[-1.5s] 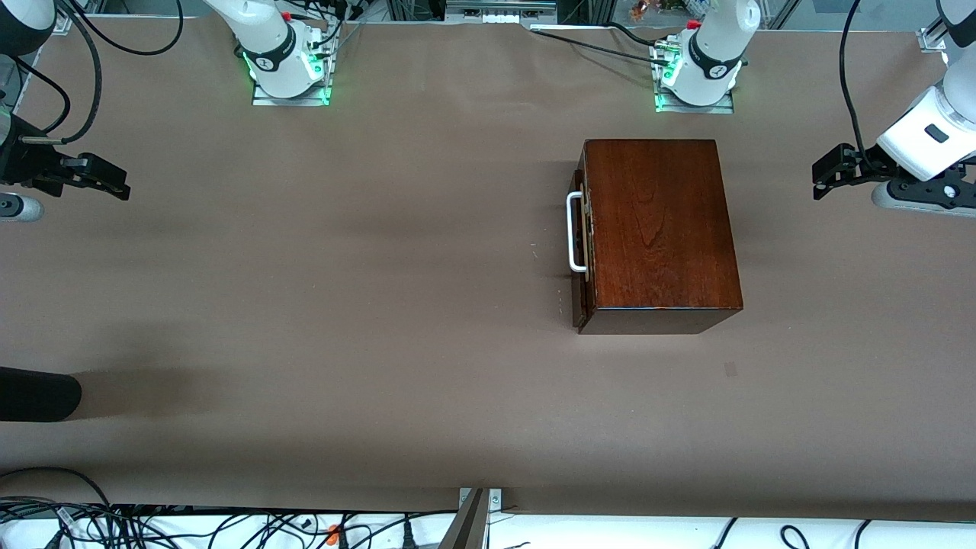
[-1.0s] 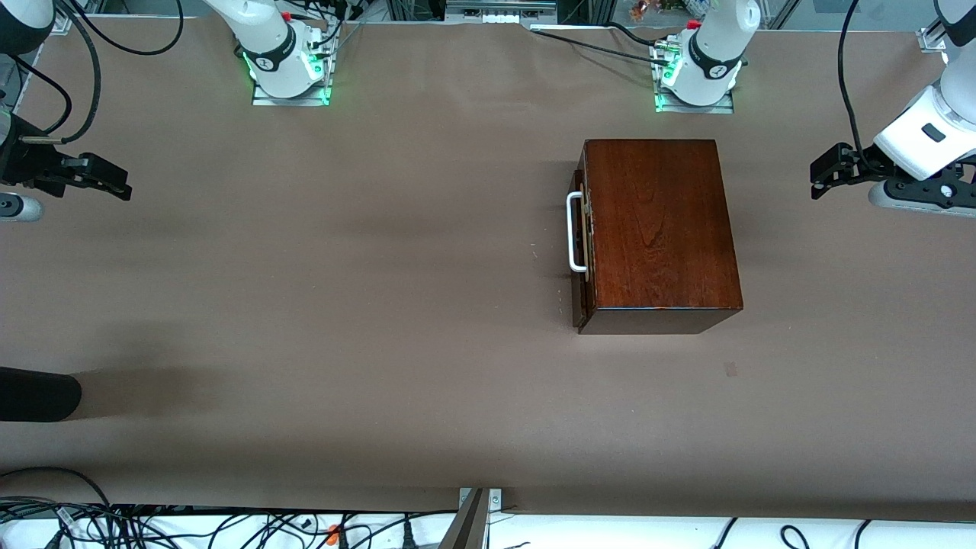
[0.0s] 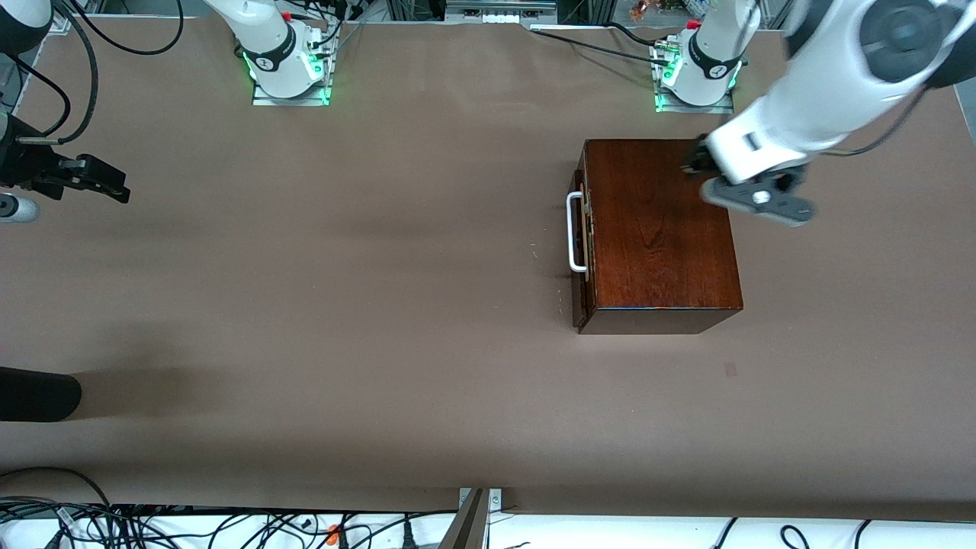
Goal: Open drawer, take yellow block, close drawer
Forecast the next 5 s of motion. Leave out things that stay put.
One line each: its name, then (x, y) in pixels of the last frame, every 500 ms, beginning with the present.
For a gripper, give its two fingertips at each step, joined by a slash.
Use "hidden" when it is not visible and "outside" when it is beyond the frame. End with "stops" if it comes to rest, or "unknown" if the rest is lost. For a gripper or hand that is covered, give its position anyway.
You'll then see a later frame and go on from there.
wooden drawer with white handle: (644, 235) (644, 235) (644, 235) (644, 235) (644, 235) (643, 235) (637, 235) (622, 235) (607, 235) (596, 235) (593, 235)
yellow block: hidden hidden hidden hidden hidden hidden hidden (586, 232) (570, 232) (559, 232) (556, 232)
robot's left gripper: (689, 177)/(745, 194) (548, 228)/(597, 240) (517, 237)/(563, 242) (533, 232)/(577, 235) (536, 227)/(578, 230) (526, 234)/(568, 236) (520, 238)/(562, 240) (506, 238)/(548, 240) (483, 233)/(525, 238) (477, 233)/(519, 238) (475, 231)/(517, 237)

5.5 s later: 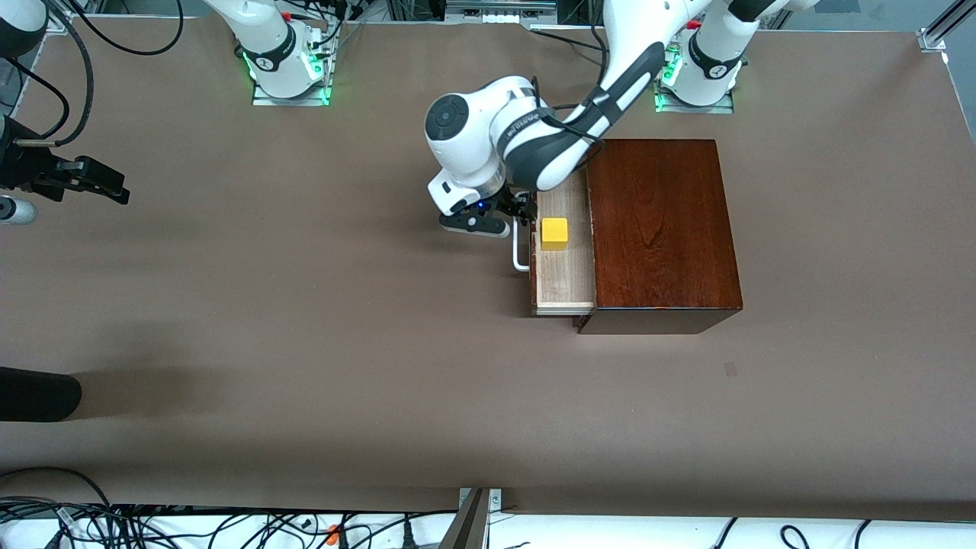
robot's left gripper: (483, 216)/(523, 222) (485, 223)/(529, 225) (563, 233)/(616, 223) (645, 234)/(702, 217) (738, 239)/(800, 236) (793, 220)/(854, 226) (783, 207)/(845, 215) stops
robot's right gripper: (63, 196)/(124, 198) (63, 196)/(124, 199) (66, 198)/(127, 199) (196, 171)/(245, 190) (381, 135)/(407, 176) (503, 132)/(506, 177) (557, 159)/(554, 199) (556, 187)/(553, 226) (554, 203)/(551, 242) (554, 207)/(551, 245) (556, 217)/(555, 239)

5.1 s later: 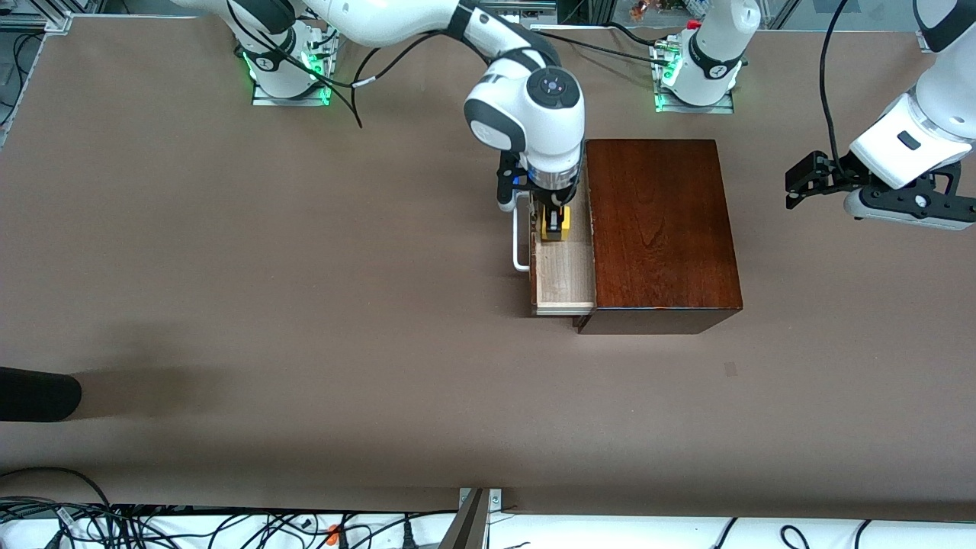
wooden drawer with white handle: (590, 235) (590, 235) (590, 235) (590, 235) (590, 235) (590, 235) (590, 235) (590, 235) (595, 235) (612, 235) (631, 235)
yellow block: (555, 223) (514, 204) (388, 228) (226, 217) (155, 225) (170, 245) (177, 250) stops
robot's left gripper: (791, 203)/(853, 213) (796, 185)/(859, 195) (806, 179)/(869, 188) (803, 178)/(866, 187) (739, 169)/(798, 186) (602, 155)/(640, 191) (504, 176)/(518, 220) (488, 189)/(488, 228) (526, 213)/(522, 254) (550, 217)/(549, 260) (564, 218)/(564, 261)
robot's right gripper: (556, 213)/(555, 235) (523, 186)/(526, 213) (383, 219)/(402, 243) (204, 207)/(231, 221) (140, 225)/(165, 228) (162, 246)/(185, 245) (164, 251)/(187, 250) (146, 259)/(185, 256) (101, 250)/(144, 245) (74, 230)/(126, 228) (61, 206)/(117, 208)

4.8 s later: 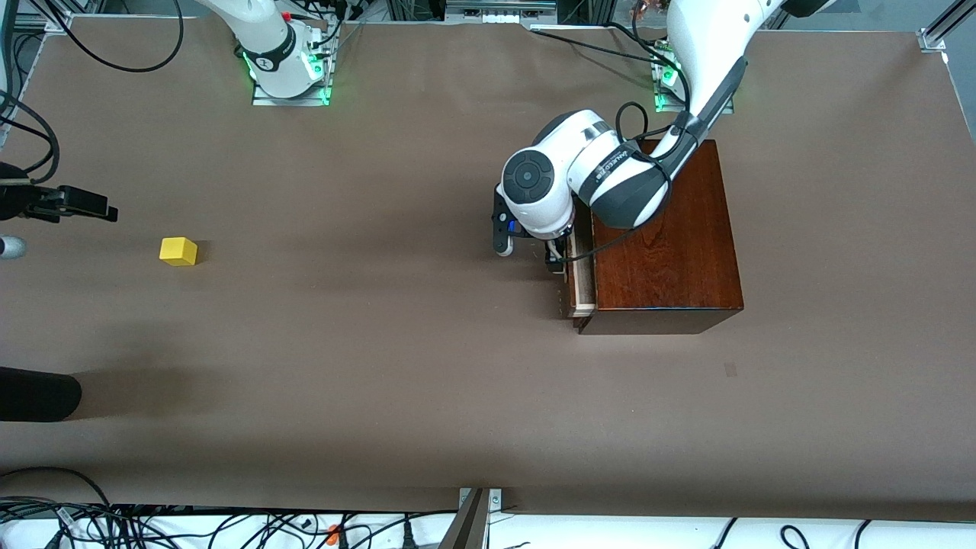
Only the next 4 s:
robot's left gripper: (558, 218)/(558, 261) (571, 218)/(572, 261) (579, 218)/(581, 261) (572, 180)/(586, 225) (665, 193)/(708, 230) (748, 213)/(805, 242) (822, 205)/(887, 220) (823, 194)/(887, 205) (822, 195)/(886, 205)
robot's right gripper: (60, 217)/(114, 216) (74, 188)/(133, 191) (74, 178)/(132, 185) (71, 176)/(130, 183) (68, 182)/(127, 189) stops

